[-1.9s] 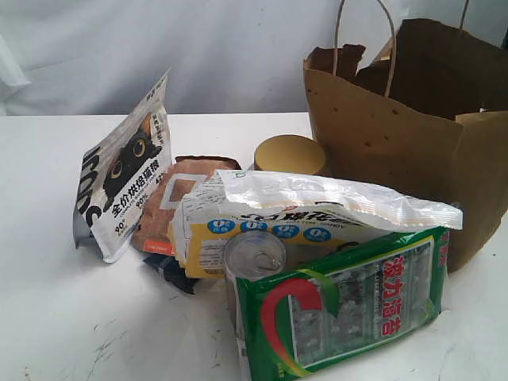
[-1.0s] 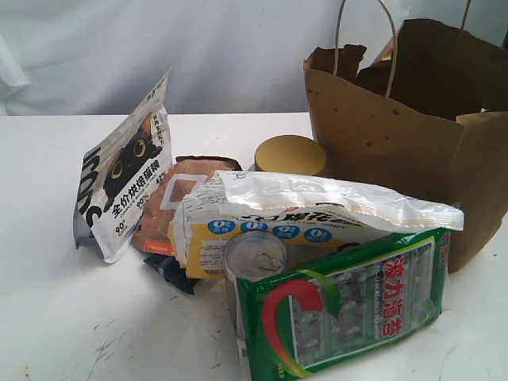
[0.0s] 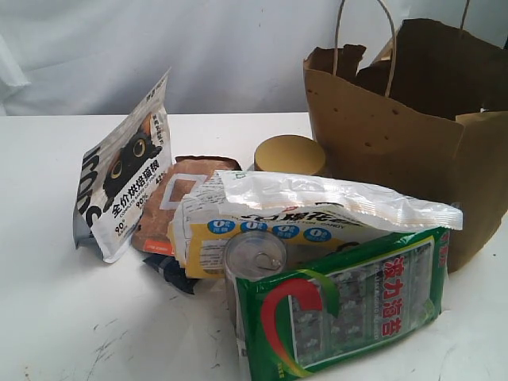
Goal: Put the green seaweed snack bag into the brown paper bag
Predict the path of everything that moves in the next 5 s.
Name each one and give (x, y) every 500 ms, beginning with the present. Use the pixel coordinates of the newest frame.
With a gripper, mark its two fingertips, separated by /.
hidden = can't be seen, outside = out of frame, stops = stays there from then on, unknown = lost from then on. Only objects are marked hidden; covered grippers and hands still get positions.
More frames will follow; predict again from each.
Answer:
green seaweed snack bag: (343, 303) (343, 303) (343, 303) (343, 303) (327, 311) (341, 345) (349, 345) (348, 343) (346, 341) (356, 347) (389, 344)
white and yellow marshmallow bag: (306, 222) (306, 222) (306, 222) (306, 222) (290, 210) (302, 211) (303, 243) (304, 239) stops
black robot gripper: outside outside outside (409, 294)/(407, 373) (338, 238)/(340, 307) (405, 345)/(435, 375) (392, 343)/(400, 379) (382, 321)/(388, 376) (372, 300)/(375, 371) (386, 304)/(390, 372) (395, 306)/(399, 373)

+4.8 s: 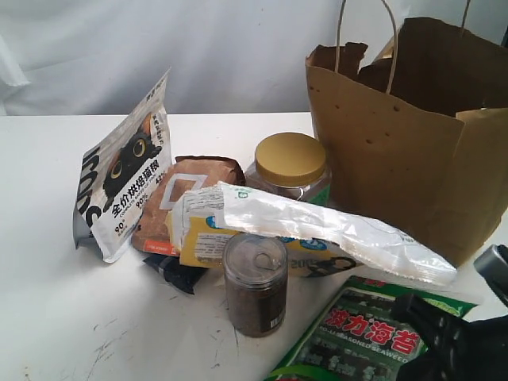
green seaweed snack bag: (362, 351) (431, 333) (495, 300) hidden hidden hidden (505, 152) (505, 154) stops
white and yellow marshmallow bag: (303, 234) (301, 243) (300, 249) stops

